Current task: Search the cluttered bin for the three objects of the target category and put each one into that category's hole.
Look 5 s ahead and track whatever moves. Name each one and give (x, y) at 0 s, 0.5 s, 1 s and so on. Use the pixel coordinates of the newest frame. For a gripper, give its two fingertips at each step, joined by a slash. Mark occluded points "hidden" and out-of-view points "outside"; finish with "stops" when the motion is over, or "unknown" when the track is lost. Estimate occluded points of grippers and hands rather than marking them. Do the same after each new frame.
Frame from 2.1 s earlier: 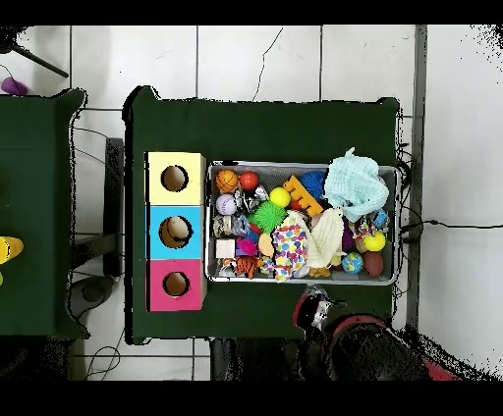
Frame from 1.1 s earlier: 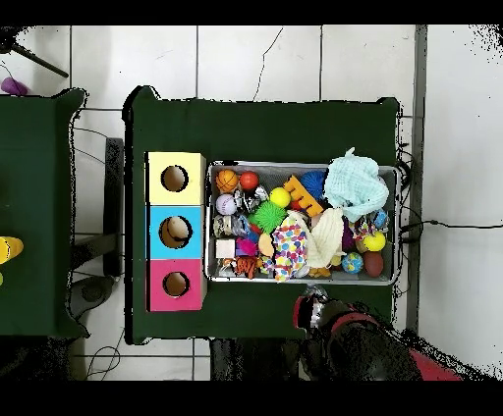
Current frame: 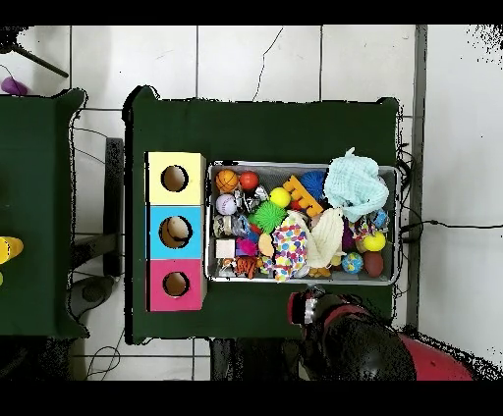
gripper: (317, 290)/(317, 290) (320, 288)/(320, 288) (316, 286)/(316, 286) (315, 290)/(315, 290) (307, 293)/(307, 293) (300, 295)/(300, 295) (303, 290)/(303, 290) (303, 290)/(303, 290) (302, 290)/(302, 290) (301, 280)/(301, 280) (291, 255)/(291, 255)

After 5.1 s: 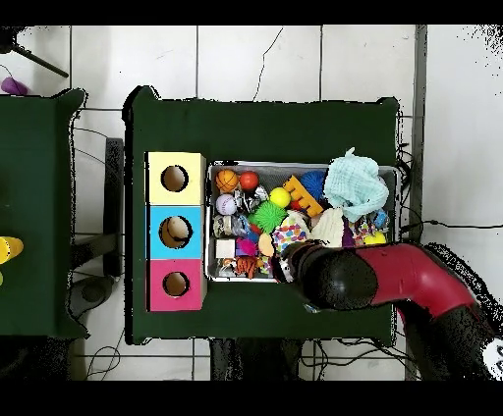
gripper: (290, 253)/(290, 253) (291, 227)/(291, 227) (298, 228)/(298, 228) (306, 231)/(306, 231) (323, 229)/(323, 229) (322, 234)/(322, 234) (323, 244)/(323, 244) (314, 251)/(314, 251) (297, 257)/(297, 257) (292, 263)/(292, 263) (298, 261)/(298, 261)

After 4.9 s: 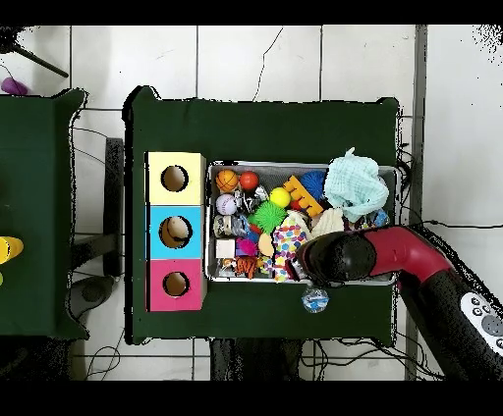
gripper: (296, 261)/(296, 261) (305, 260)/(305, 260) (310, 258)/(310, 258) (303, 260)/(303, 260) (305, 261)/(305, 261) (309, 259)/(309, 259) (318, 257)/(318, 257) (325, 246)/(325, 246) (326, 242)/(326, 242) (334, 239)/(334, 239) (355, 226)/(355, 226)

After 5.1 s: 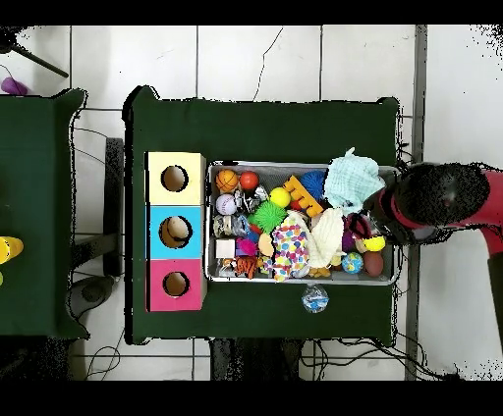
gripper: (360, 225)/(360, 225) (389, 233)/(389, 233) (403, 259)/(403, 259) (390, 282)/(390, 282) (363, 306)/(363, 306) (324, 307)/(324, 307) (302, 288)/(302, 288) (291, 286)/(291, 286) (289, 289)/(289, 289) (287, 279)/(287, 279) (289, 272)/(289, 272)

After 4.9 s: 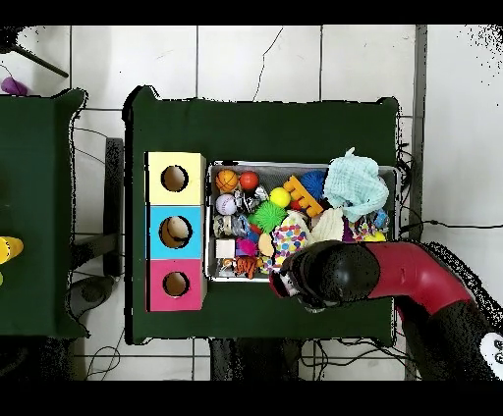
gripper: (288, 274)/(288, 274) (293, 265)/(293, 265) (299, 250)/(299, 250) (302, 241)/(302, 241) (312, 233)/(312, 233) (327, 226)/(327, 226) (338, 228)/(338, 228) (342, 235)/(342, 235) (336, 249)/(336, 249) (335, 262)/(335, 262) (335, 264)/(335, 264)

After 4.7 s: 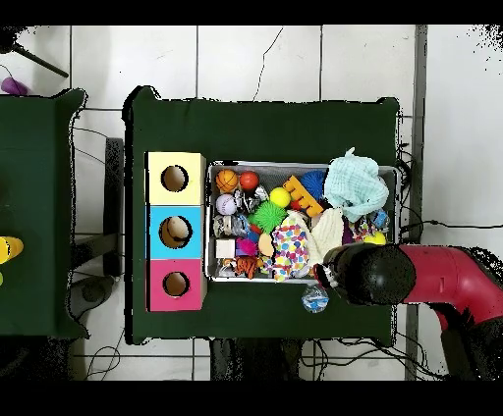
gripper: (336, 263)/(336, 263) (335, 265)/(335, 265) (334, 267)/(334, 267) (333, 268)/(333, 268) (312, 269)/(312, 269) (299, 278)/(299, 278) (295, 278)/(295, 278) (297, 273)/(297, 273) (298, 270)/(302, 267) (295, 271)/(307, 263) (305, 274)/(317, 266)

